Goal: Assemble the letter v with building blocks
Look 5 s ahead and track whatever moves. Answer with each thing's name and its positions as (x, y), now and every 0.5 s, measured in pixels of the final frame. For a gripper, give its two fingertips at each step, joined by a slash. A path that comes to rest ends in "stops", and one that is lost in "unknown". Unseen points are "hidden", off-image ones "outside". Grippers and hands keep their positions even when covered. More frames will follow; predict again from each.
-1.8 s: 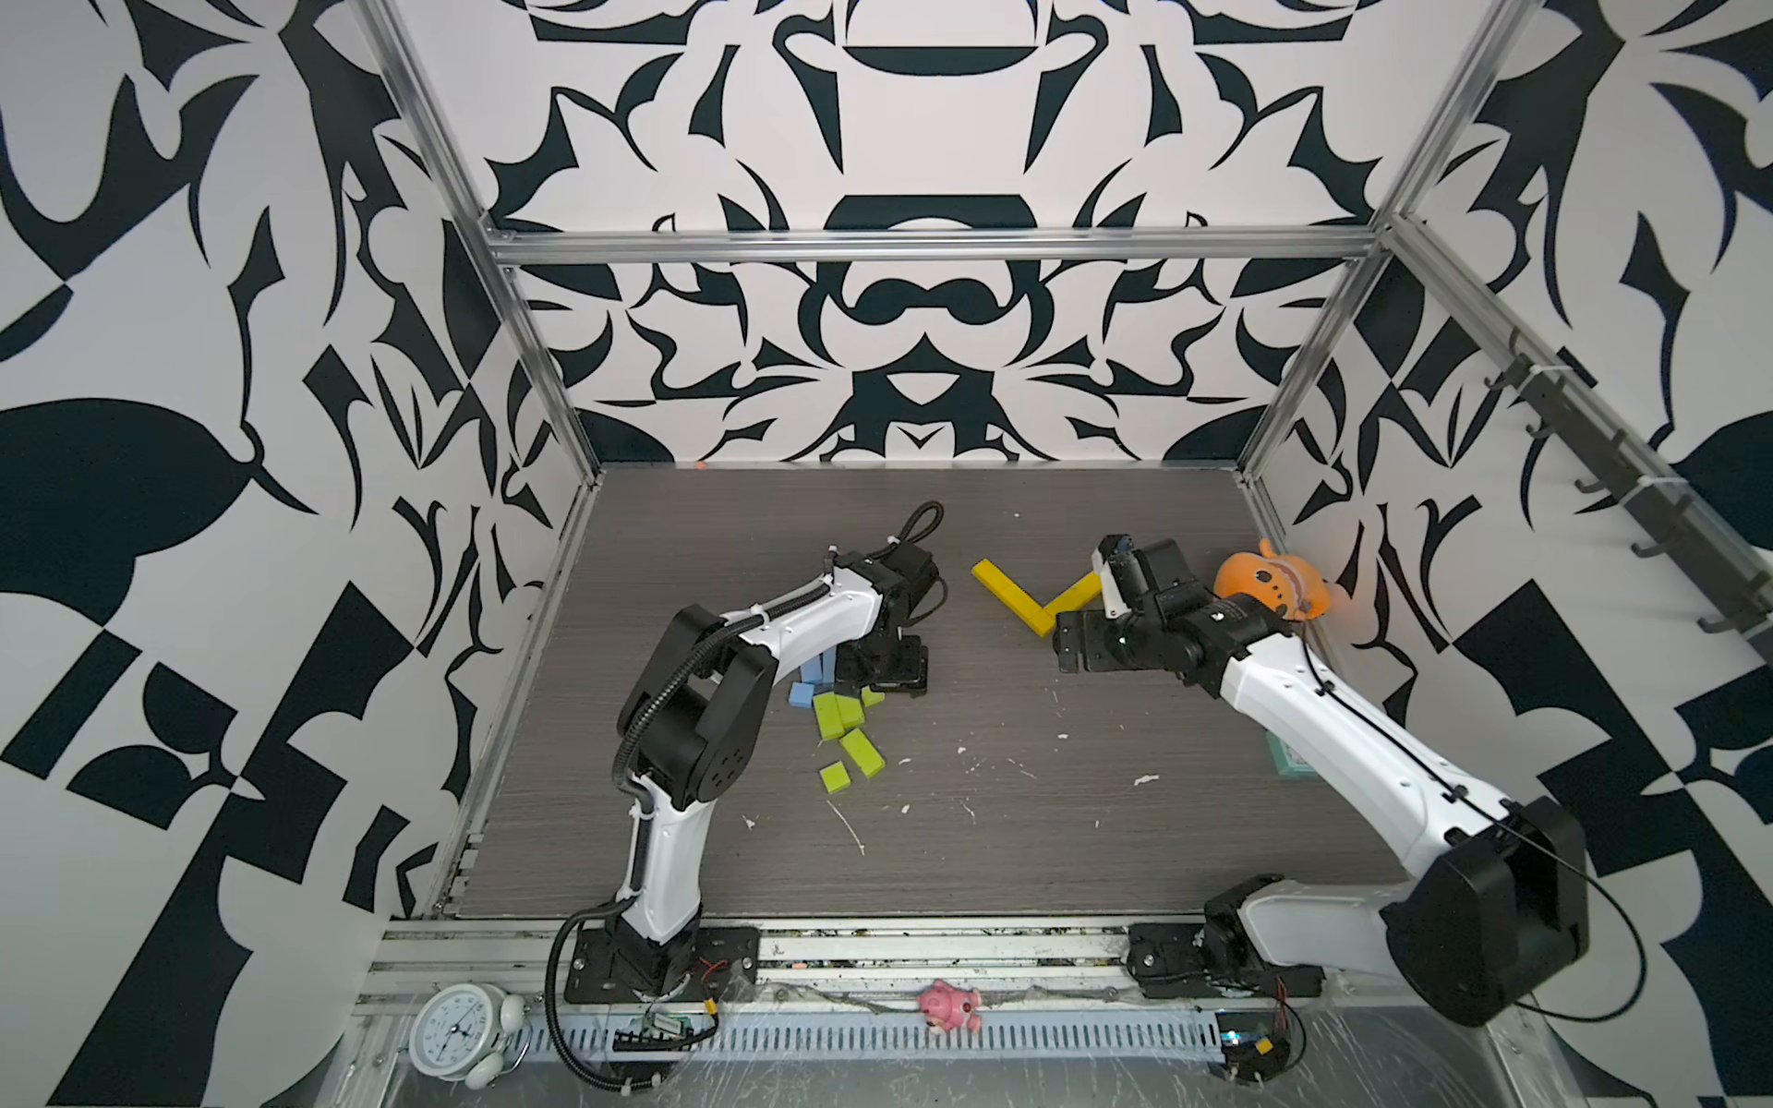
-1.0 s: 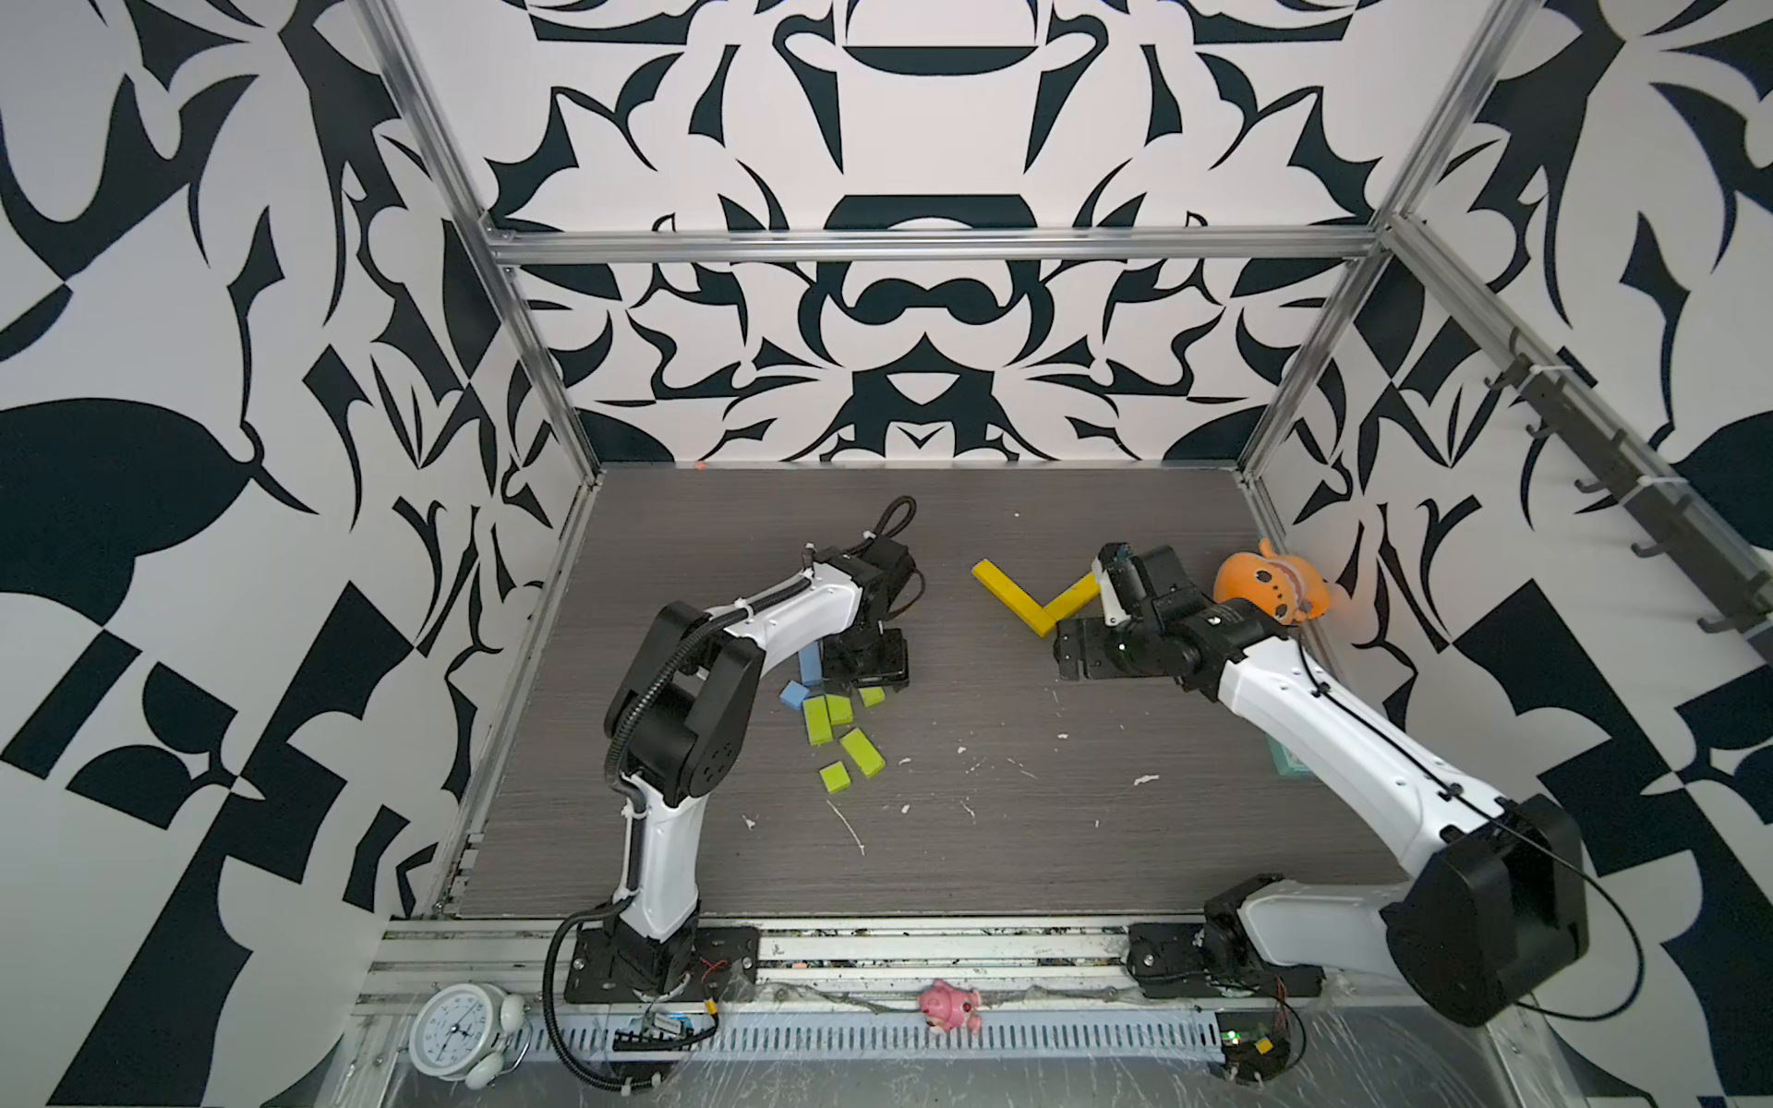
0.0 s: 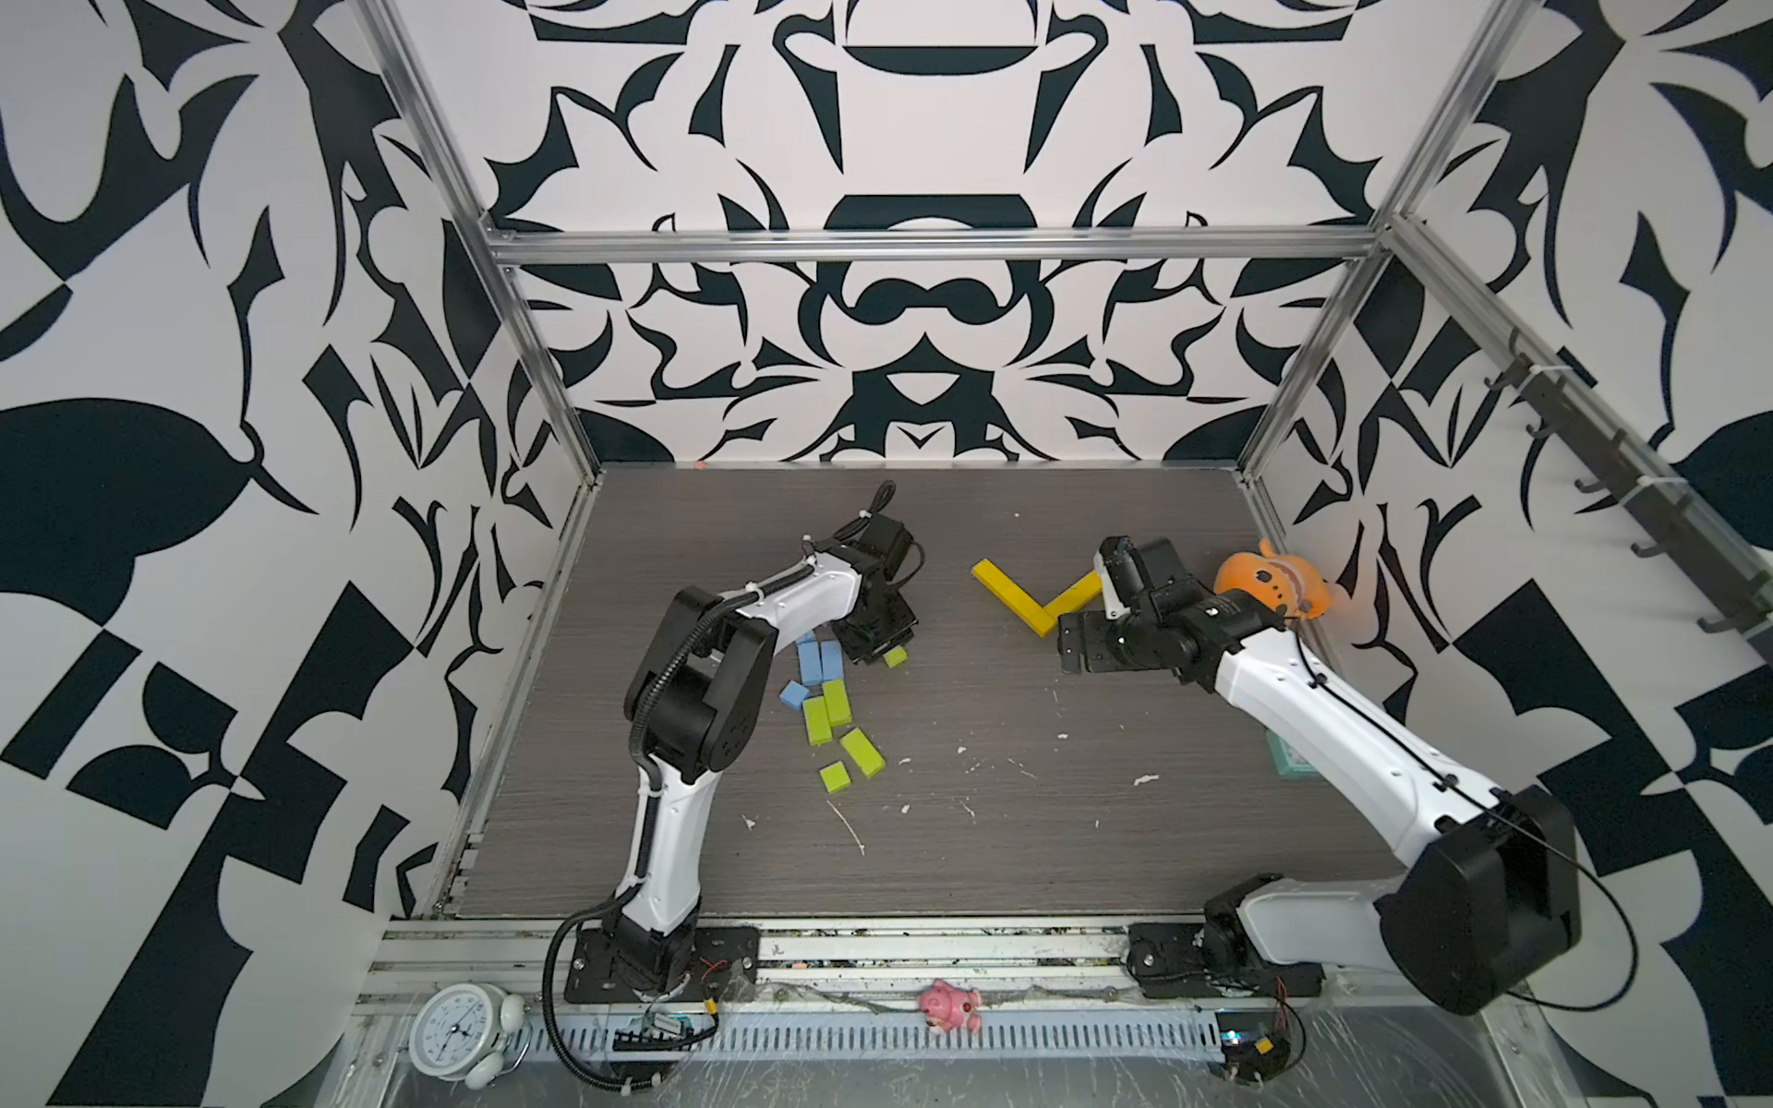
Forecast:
left gripper: (873, 662)/(906, 643) (871, 680)/(904, 655) (857, 670)/(906, 633) (824, 663)/(845, 666) (792, 669)/(760, 735) (790, 677)/(764, 741) (805, 683)/(779, 747) (825, 689)/(796, 753) (837, 692)/(806, 756) stops
right gripper: (1061, 620)/(1067, 670) (1055, 622)/(1061, 670) (1041, 630)/(1050, 677) (953, 687)/(974, 730) (844, 757)/(880, 795) (840, 759)/(874, 795) (860, 742)/(892, 777) (885, 722)/(916, 756) (899, 708)/(930, 739) (891, 704)/(922, 734) (886, 701)/(917, 731)

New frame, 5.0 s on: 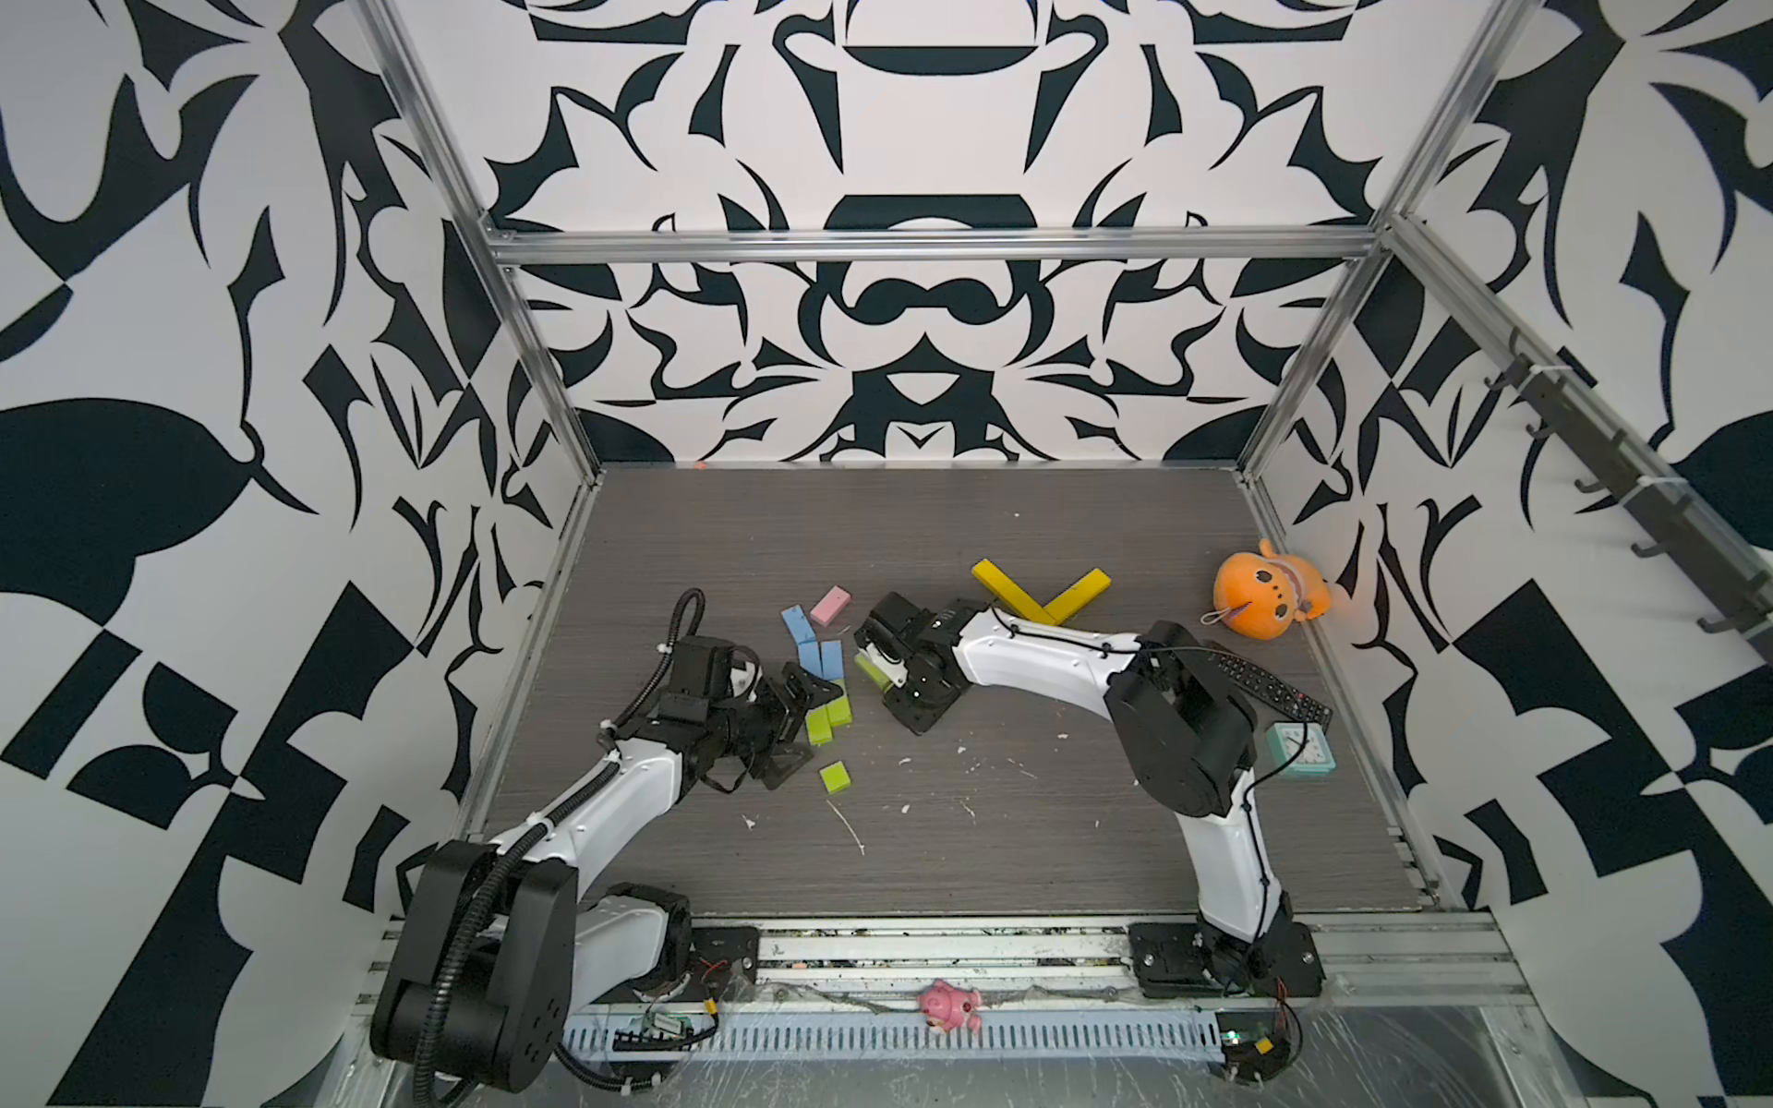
right gripper: (886, 701)/(917, 731) (886, 701)/(917, 731) (881, 695)/(914, 729) (881, 695)/(914, 729) (881, 692)/(914, 726) (881, 690)/(914, 723) (878, 687)/(911, 720) (874, 681)/(905, 714) stops

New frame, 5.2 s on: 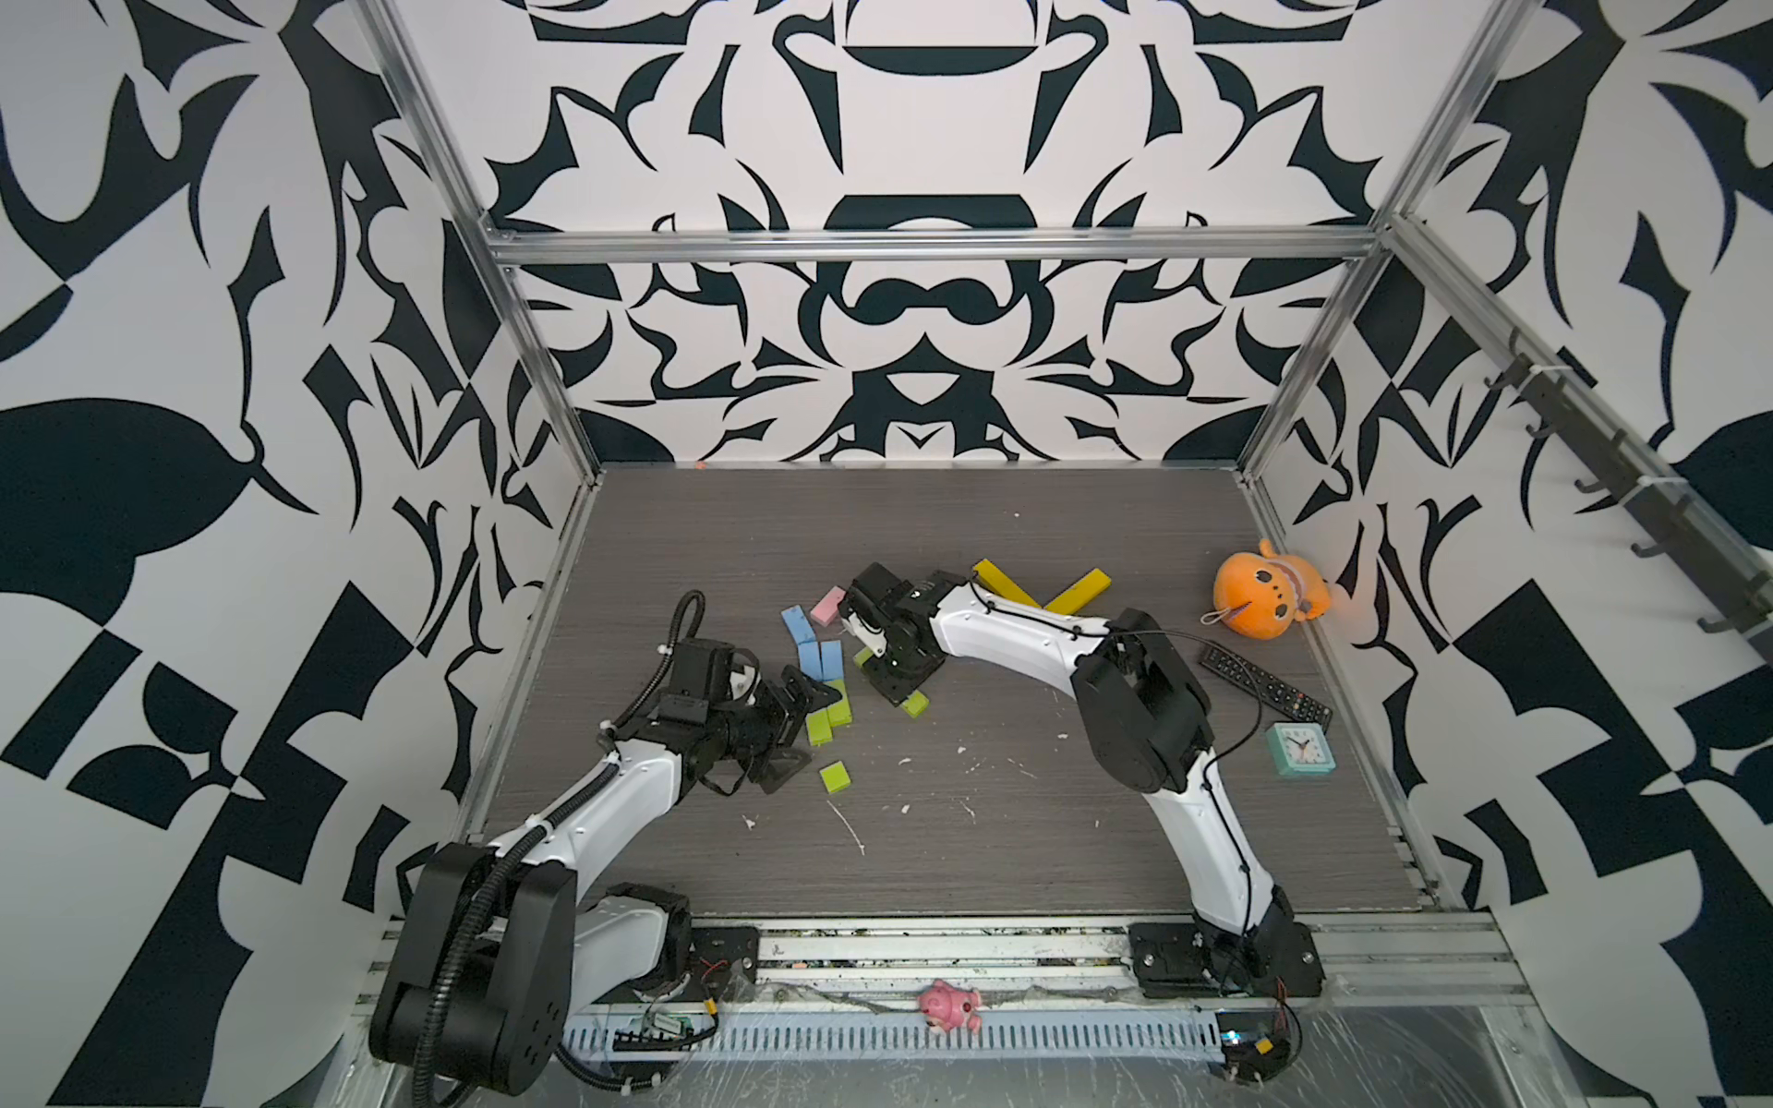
small green cube: (834, 778) (834, 778) (834, 778) (834, 778) (834, 778) (834, 778) (834, 778) hidden (958, 762) hidden hidden
left gripper: (839, 692)/(806, 756) (839, 692)/(806, 756) (837, 690)/(804, 754) (834, 687)/(801, 751) (822, 729)/(827, 759) (811, 770)/(854, 768) (812, 782)/(856, 777) (841, 771)/(878, 770) (907, 763)/(945, 763) (921, 747)/(943, 759) (891, 717)/(884, 749)
right gripper: (864, 670)/(895, 704) (862, 668)/(892, 701) (859, 664)/(890, 697) (856, 659)/(886, 692) (916, 645)/(941, 685) (977, 632)/(995, 677) (991, 632)/(1007, 681) (998, 633)/(1012, 683) (1036, 618)/(1044, 668) (1031, 638)/(1039, 687) (987, 684)/(999, 734)

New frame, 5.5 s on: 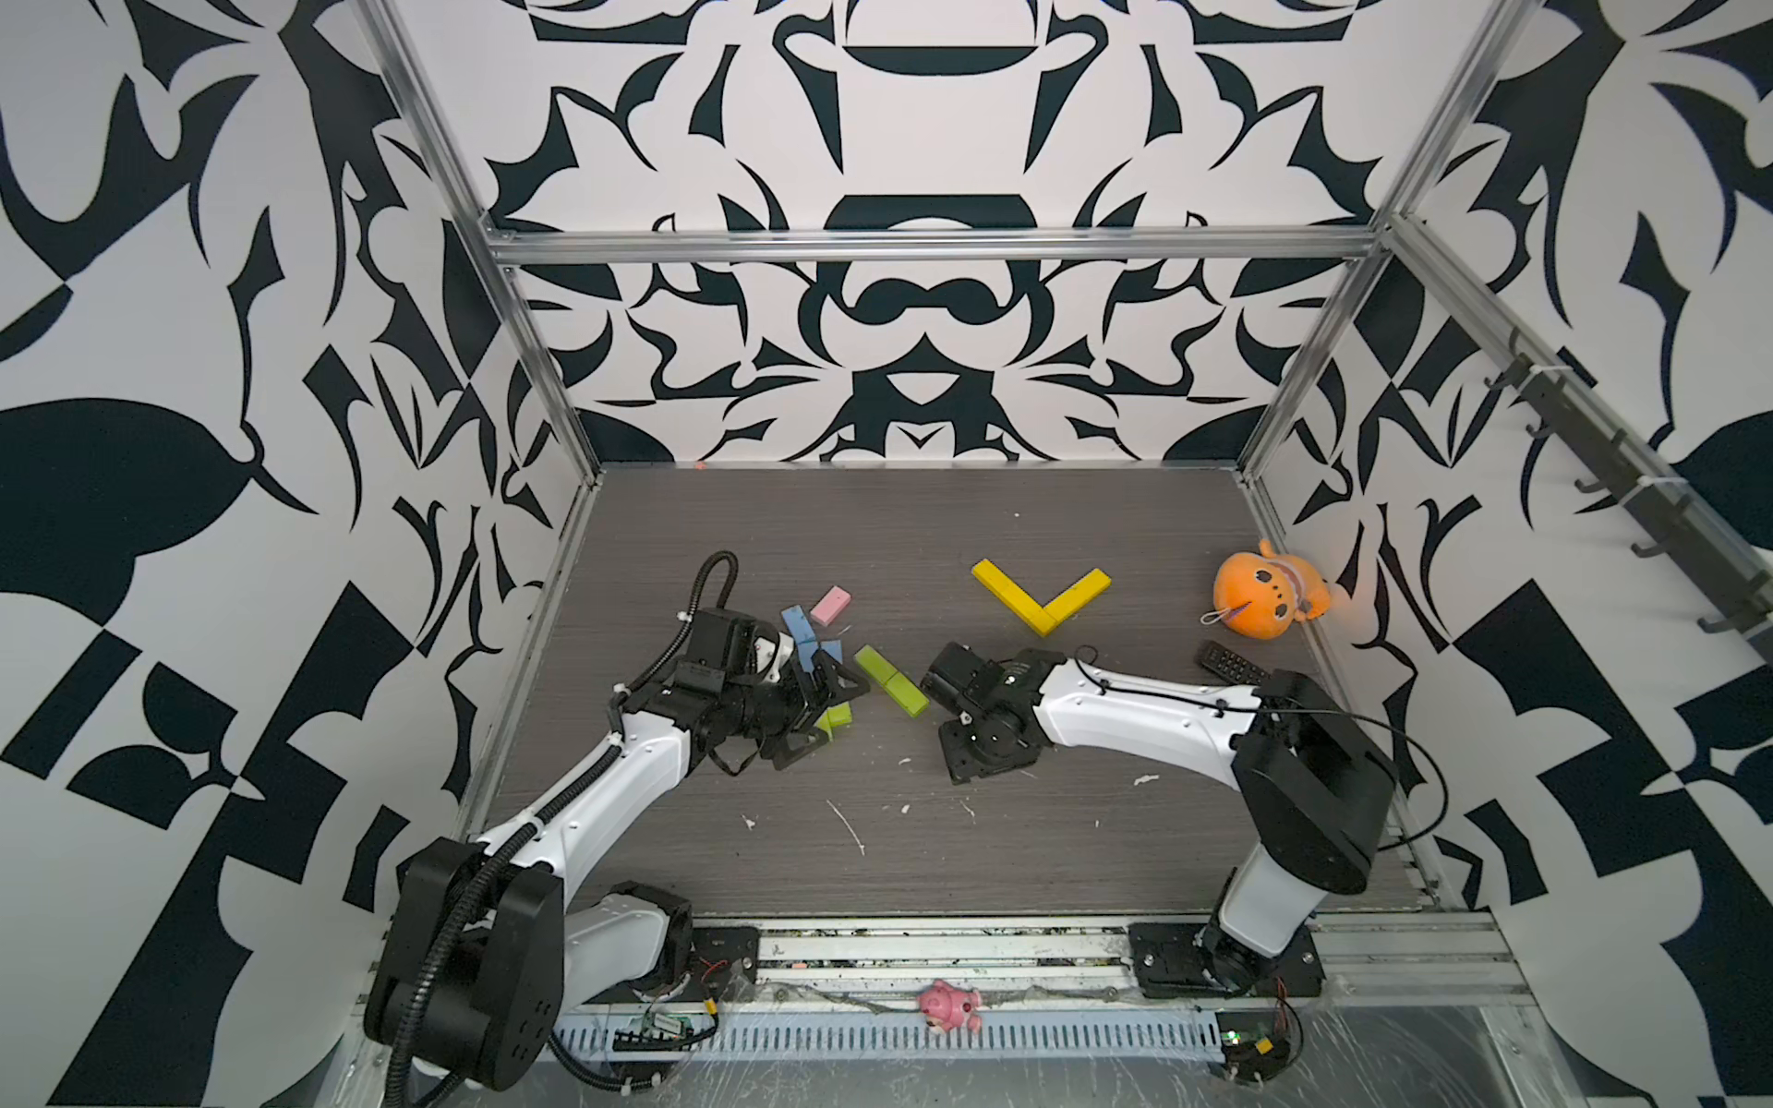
right gripper: (942, 731)/(958, 781) (931, 735)/(947, 783) (927, 729)/(949, 776) (931, 720)/(962, 757) (928, 715)/(958, 746) (927, 720)/(957, 752) (925, 720)/(956, 752) (922, 717)/(952, 748) (913, 711)/(944, 744) stops

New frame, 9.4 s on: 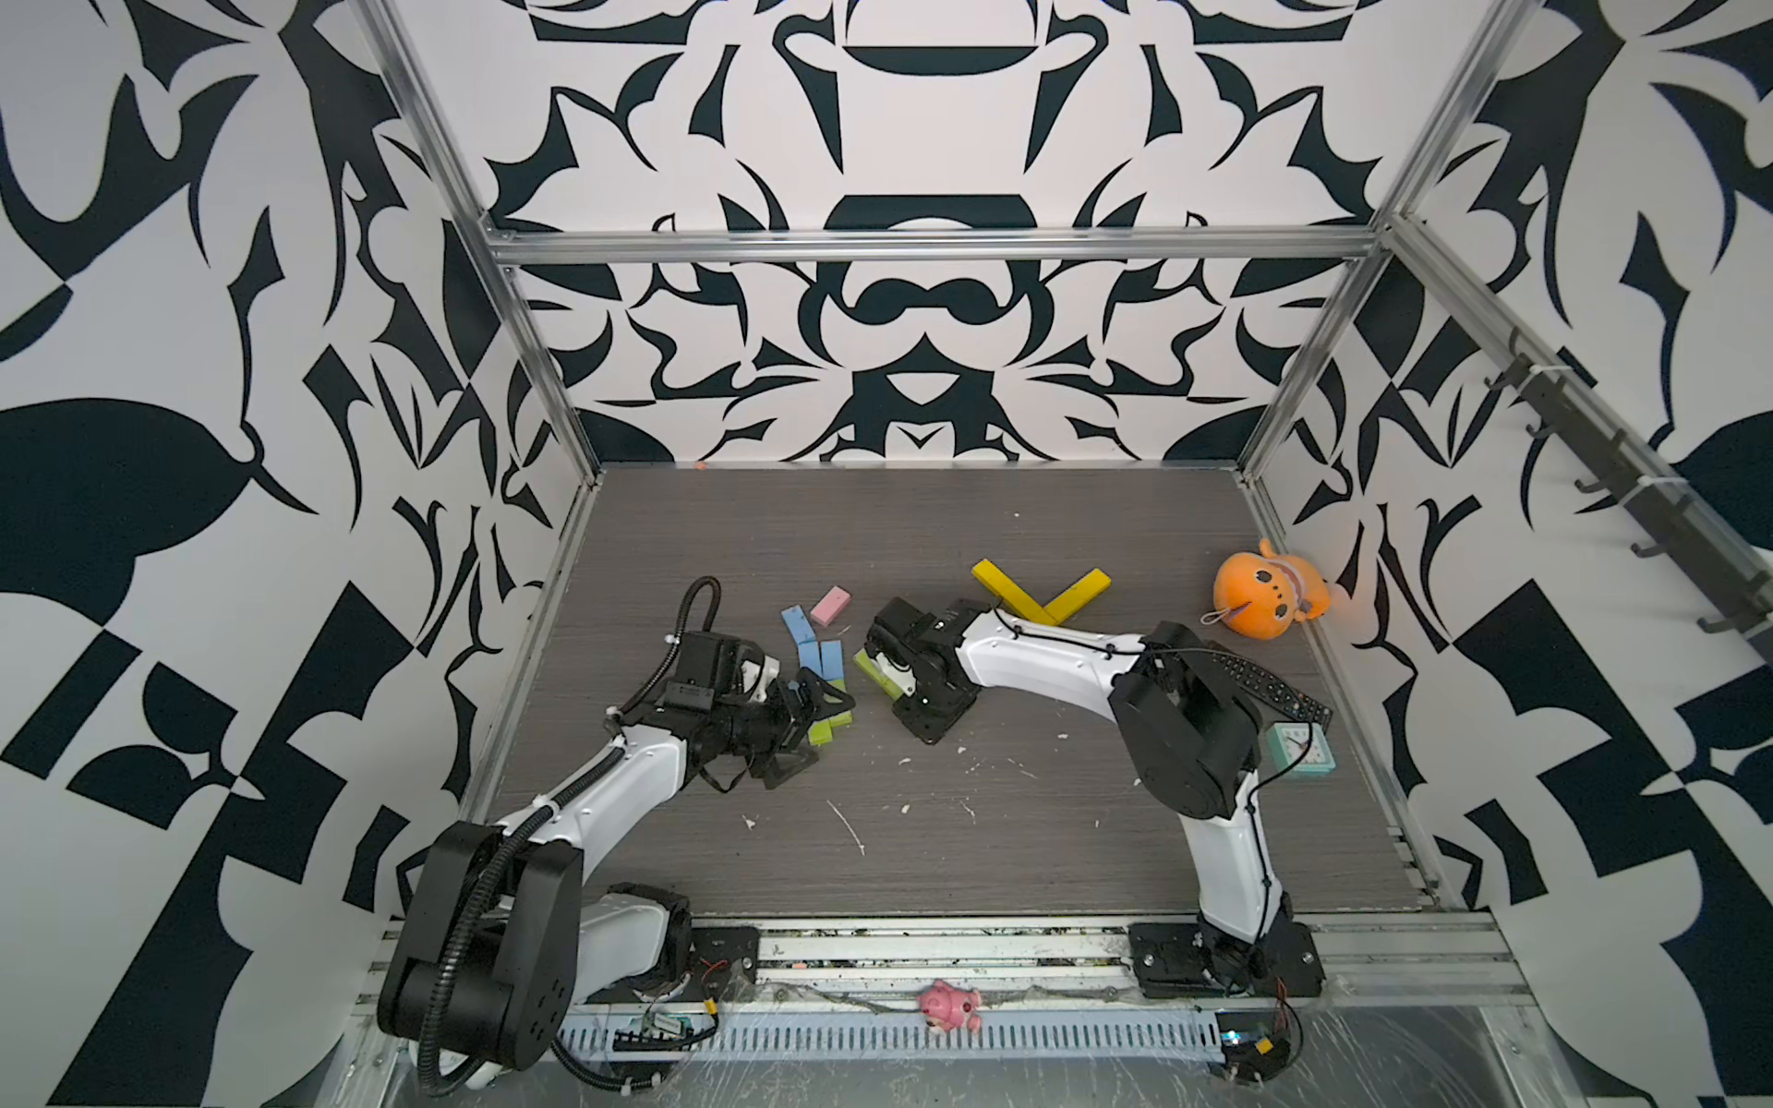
left gripper: (853, 701)/(815, 756) (853, 701)/(815, 756) (853, 701)/(815, 757) (851, 704)/(815, 759) (851, 704)/(815, 759) (851, 704)/(815, 759) (853, 704)/(817, 759) (867, 712)/(831, 765) (932, 705)/(891, 758) (952, 694)/(911, 747) (958, 684)/(918, 739)
right gripper: (895, 709)/(928, 742) (892, 712)/(928, 748) (931, 712)/(954, 758) (960, 715)/(965, 765) (942, 717)/(942, 761) (933, 715)/(930, 748) (931, 715)/(926, 746) (942, 706)/(939, 742) (1004, 660)/(999, 705) (1020, 651)/(1015, 699) (1025, 648)/(1019, 697)

